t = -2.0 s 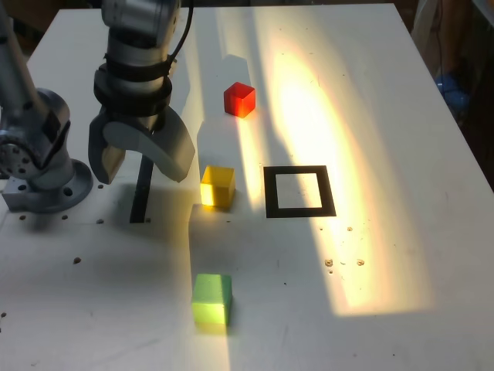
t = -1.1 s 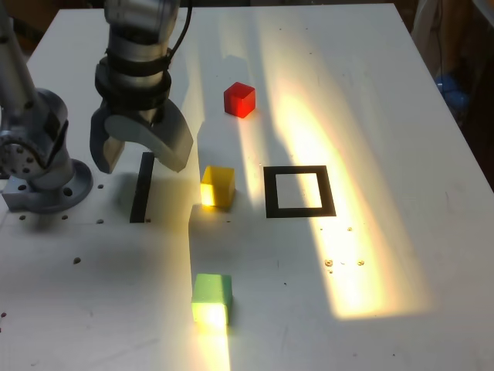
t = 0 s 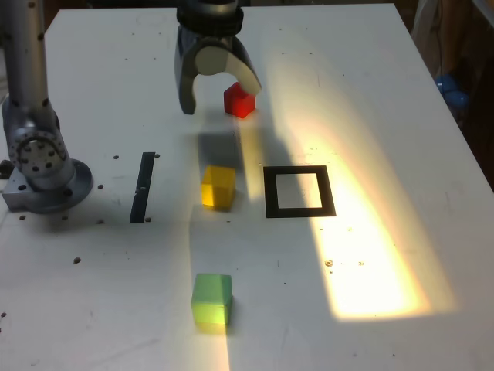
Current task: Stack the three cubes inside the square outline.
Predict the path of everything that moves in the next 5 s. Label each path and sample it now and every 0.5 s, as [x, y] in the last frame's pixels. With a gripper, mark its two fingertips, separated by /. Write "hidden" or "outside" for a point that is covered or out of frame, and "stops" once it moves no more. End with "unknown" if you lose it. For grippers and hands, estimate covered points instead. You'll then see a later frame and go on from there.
red cube: [239, 100] [239, 100] [239, 100] [239, 100] [239, 100] [238, 101] [237, 103] [254, 112] [268, 134] [283, 165] [295, 178]
gripper: [250, 110]/[191, 106] [249, 92]/[199, 94] [255, 99]/[210, 101] [256, 104]/[215, 105] [255, 112]/[221, 112] [244, 115]/[228, 116] [245, 116]/[230, 116] [262, 120]/[244, 119] [283, 149]/[261, 146] [294, 182]/[270, 177] [323, 199]/[276, 189]

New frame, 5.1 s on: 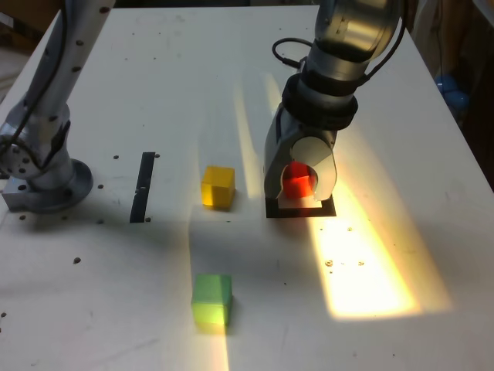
yellow cube: [218, 186] [218, 186] [218, 186] [218, 186] [218, 186] [218, 183] [218, 175] [218, 167] [249, 160] [287, 153] [296, 155]
gripper: [338, 200]/[277, 187] [339, 191]/[275, 179] [291, 164]/[223, 151] [241, 175]/[175, 157] [239, 199]/[179, 182] [214, 195]/[187, 188] [212, 193]/[189, 187] [223, 181]/[199, 174] [274, 163]/[248, 156] [301, 164]/[275, 158] [309, 165]/[284, 159]

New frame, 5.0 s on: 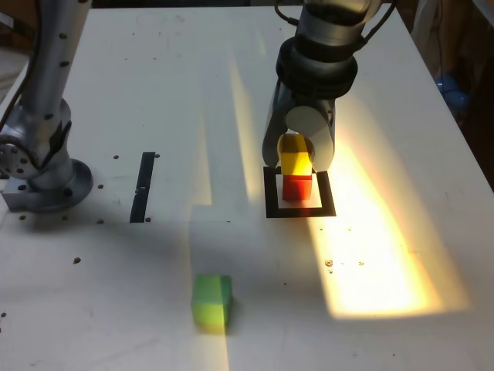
green cube: [211, 299] [211, 299] [211, 299] [211, 299] [211, 299] [211, 299] [211, 299] [211, 299] [218, 257] [225, 215] [239, 173]
gripper: [309, 165]/[284, 159] [345, 171]/[278, 156] [337, 161]/[269, 147] [291, 173]/[219, 157] [250, 226]/[170, 205] [233, 284]/[152, 259] [241, 319]/[168, 294] [212, 316]/[181, 305] [214, 316]/[184, 305] [212, 280]/[184, 269] [255, 186]/[226, 176]

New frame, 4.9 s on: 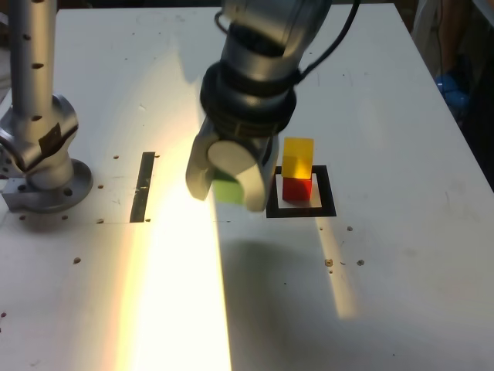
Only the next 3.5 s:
green cube: [231, 181] [272, 141] [294, 121] [298, 125] [299, 132] [300, 138] stops
gripper: [246, 199]/[217, 189] [287, 152]/[258, 145] [309, 137]/[281, 131] [309, 143]/[282, 136] [336, 155]/[281, 141] [345, 157]/[275, 138] [309, 126]/[236, 109] [223, 140]/[153, 123]

